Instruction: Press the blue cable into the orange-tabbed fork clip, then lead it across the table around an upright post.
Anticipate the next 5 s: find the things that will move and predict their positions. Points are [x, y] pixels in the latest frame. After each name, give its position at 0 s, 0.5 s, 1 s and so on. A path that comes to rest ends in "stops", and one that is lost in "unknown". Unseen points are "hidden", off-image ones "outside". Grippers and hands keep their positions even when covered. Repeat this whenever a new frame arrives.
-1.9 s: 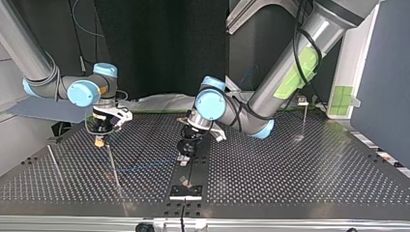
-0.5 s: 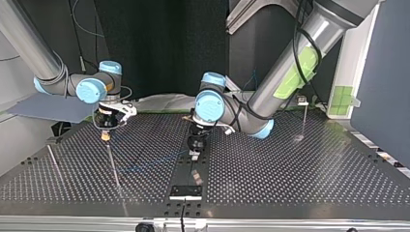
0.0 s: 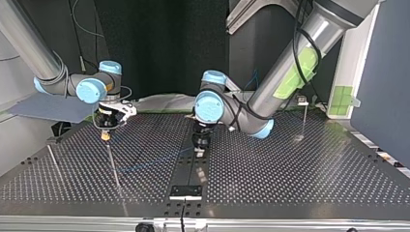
blue cable: [181, 151] [181, 151] [181, 153] [181, 153] [180, 148] [179, 142] [179, 140] [179, 142] [177, 143] [174, 144] [172, 142]
robot's left gripper: [199, 153] [213, 145] [229, 140] [238, 129] [237, 111] [241, 113] [243, 114] [240, 118] [241, 118] stops
robot's right gripper: [108, 134] [108, 134] [108, 134] [108, 134] [109, 133] [109, 133] [107, 132] [110, 127] [111, 121] [108, 115] [108, 109]

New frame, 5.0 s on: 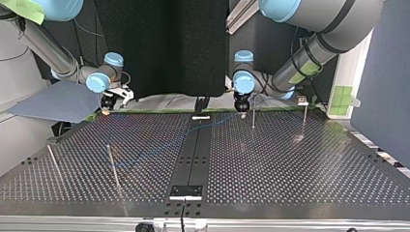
robot's right gripper: [108, 109] [108, 107] [108, 105] [110, 101] [110, 101] [110, 102] [113, 100] [115, 98] [116, 96] [118, 94] [118, 94]

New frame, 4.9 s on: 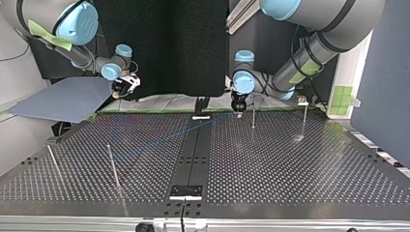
robot's left gripper: [238, 115] [230, 120] [220, 119] [213, 124] [188, 120] [171, 121] [158, 128] [141, 138] [129, 152] [116, 162] [119, 151]

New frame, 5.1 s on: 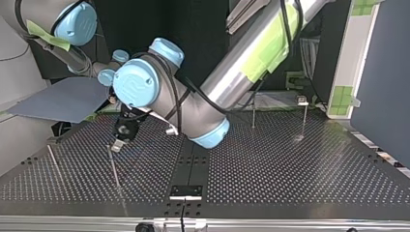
robot's left gripper: [119, 144] [125, 132] [117, 134] [121, 135] [128, 137] [129, 136] [129, 132] [139, 133] [166, 157] [190, 169] [195, 163]

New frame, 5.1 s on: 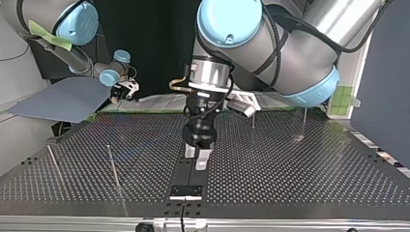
robot's left gripper: [196, 162] [195, 147] [194, 132] [198, 119] [203, 107] [209, 92] [216, 77] [220, 65] [227, 54] [230, 50] [230, 49]

